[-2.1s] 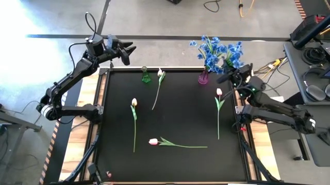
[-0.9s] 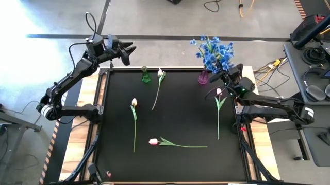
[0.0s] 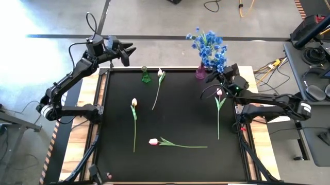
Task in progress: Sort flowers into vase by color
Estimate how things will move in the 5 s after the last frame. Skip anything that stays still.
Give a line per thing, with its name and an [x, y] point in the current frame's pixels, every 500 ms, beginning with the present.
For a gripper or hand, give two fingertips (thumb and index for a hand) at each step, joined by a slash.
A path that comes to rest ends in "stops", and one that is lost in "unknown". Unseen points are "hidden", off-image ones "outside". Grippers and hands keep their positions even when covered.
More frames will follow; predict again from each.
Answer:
blue flower sprig: [214, 64] [214, 63] [218, 54] [230, 46] [232, 49] [229, 50] [226, 51] [222, 52] [220, 52] stops
robot's left gripper: [133, 45]/[136, 48] [134, 46]/[136, 49] [135, 48]/[136, 49] [135, 49]/[136, 50] [135, 49]/[136, 50] [136, 50]/[136, 50] [136, 50]/[136, 50] [136, 50]/[136, 50] [154, 61]/[154, 61] [176, 61]/[176, 61] [187, 64]/[187, 66]
robot's right gripper: [212, 60]/[212, 60] [212, 59]/[212, 59] [212, 51]/[212, 51] [226, 44]/[227, 44] [227, 47]/[227, 47] [222, 48]/[222, 48] [219, 48]/[219, 48] [216, 50]/[216, 50] [214, 50]/[214, 50] stops

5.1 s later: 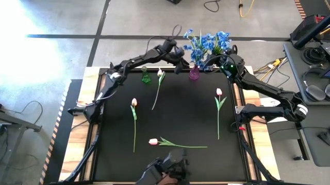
blue flower sprig: [219, 52] [218, 52] [218, 52] [213, 52] [208, 51] [207, 49] [207, 48] [207, 50] stops
hand on the left: [177, 180]/[175, 171] [181, 180]/[180, 173] [186, 180]/[185, 174] [186, 179]/[186, 174] stops
robot's left gripper: [189, 65]/[189, 67] [193, 64]/[194, 68] [196, 66]/[197, 69] [197, 66]/[197, 68] stops
robot's right gripper: [212, 51]/[212, 51] [212, 51]/[212, 51] [211, 51]/[211, 51] [206, 52]/[206, 52] [202, 55]/[202, 55] [201, 51]/[206, 50] [207, 48]/[212, 47] [204, 54]/[204, 54] [202, 55]/[203, 55] [213, 47]/[219, 47] [213, 46]/[219, 45]

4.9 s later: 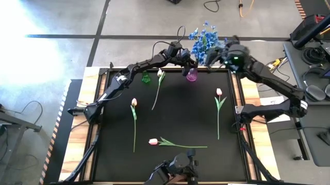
robot's right gripper: [210, 49]/[216, 48] [214, 57]/[219, 55] [208, 56]/[214, 54] [204, 50]/[208, 49] [204, 50]/[204, 50] [202, 53]/[202, 53] [203, 51]/[208, 49] [210, 67]/[215, 64] [203, 78]/[208, 76] [201, 74]/[206, 72] [203, 68]/[208, 65]

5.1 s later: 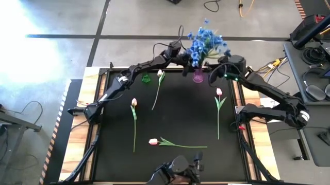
bunch of blue flowers: [200, 49] [197, 44] [198, 45] [196, 44] [195, 44] [201, 47] [206, 50] [207, 51] stops
hand on the left: [189, 180]/[189, 174] [189, 182]/[188, 174] [189, 183]/[189, 175] [188, 183]/[188, 174] [185, 180]/[186, 171] [180, 172]/[179, 163] [175, 164]/[172, 155] [173, 163]/[170, 153] [171, 163]/[169, 153] [170, 164]/[167, 154] [172, 173]/[171, 165]
robot's left gripper: [202, 64]/[201, 66] [201, 60]/[200, 62] [201, 63]/[200, 64] [200, 62]/[200, 64] [199, 58]/[198, 61] [195, 54]/[194, 56] [190, 46]/[190, 47] [186, 48]/[186, 48] [185, 47]/[185, 47] [185, 47]/[185, 47] [188, 51]/[188, 51]
robot's right gripper: [204, 69]/[208, 66] [202, 72]/[207, 68] [195, 68]/[201, 64] [194, 65]/[196, 64] [196, 64]/[197, 62] [202, 56]/[204, 54] [201, 64]/[203, 62] [200, 66]/[202, 65] [198, 67]/[200, 66] [198, 69]/[203, 65] [206, 72]/[212, 68]

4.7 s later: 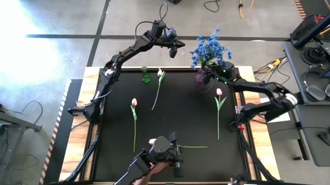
pink tulip: [219, 110] [219, 110] [219, 110] [219, 110] [219, 110] [219, 110] [219, 110] [218, 110] [209, 108] [195, 105] [181, 102]
hand on the left: [170, 164]/[167, 154] [174, 180]/[173, 172] outside outside outside outside outside outside outside outside outside
robot's left gripper: [185, 46]/[185, 46] [192, 59]/[192, 59] [185, 68]/[185, 68] [161, 75]/[161, 75] [146, 81]/[146, 81] [145, 83]/[145, 83] [145, 83]/[145, 83] [145, 84]/[145, 84] [145, 84]/[145, 84] [143, 79]/[143, 79] [137, 72]/[137, 72]
robot's right gripper: [200, 69]/[206, 64] [210, 75]/[216, 71] [221, 77]/[224, 76] [223, 88]/[225, 87] [220, 92]/[225, 91] [219, 100]/[225, 99] [219, 103]/[225, 102] [216, 107]/[222, 106] [213, 107]/[214, 107] [211, 106]/[211, 106] [189, 104]/[189, 104]

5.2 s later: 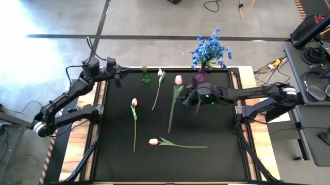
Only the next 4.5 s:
pink tulip: [175, 100] [152, 71] [141, 49] [141, 46] [143, 50] [144, 57] [145, 64] [145, 68] stops
robot's left gripper: [133, 70]/[133, 70] [129, 68]/[129, 68] [127, 71]/[127, 71] [126, 71]/[126, 71] [126, 71]/[126, 71] [127, 71]/[127, 71] [128, 72]/[128, 72] [129, 77]/[129, 77] [129, 86]/[129, 86] [129, 99]/[131, 99]
robot's right gripper: [177, 99]/[177, 99] [149, 60]/[149, 60] [142, 49]/[142, 49] [143, 44]/[143, 44] [144, 49]/[145, 49] [144, 55]/[145, 53] [147, 60]/[150, 56] [161, 63]/[162, 60] [165, 79]/[165, 79] [180, 80]/[180, 80]

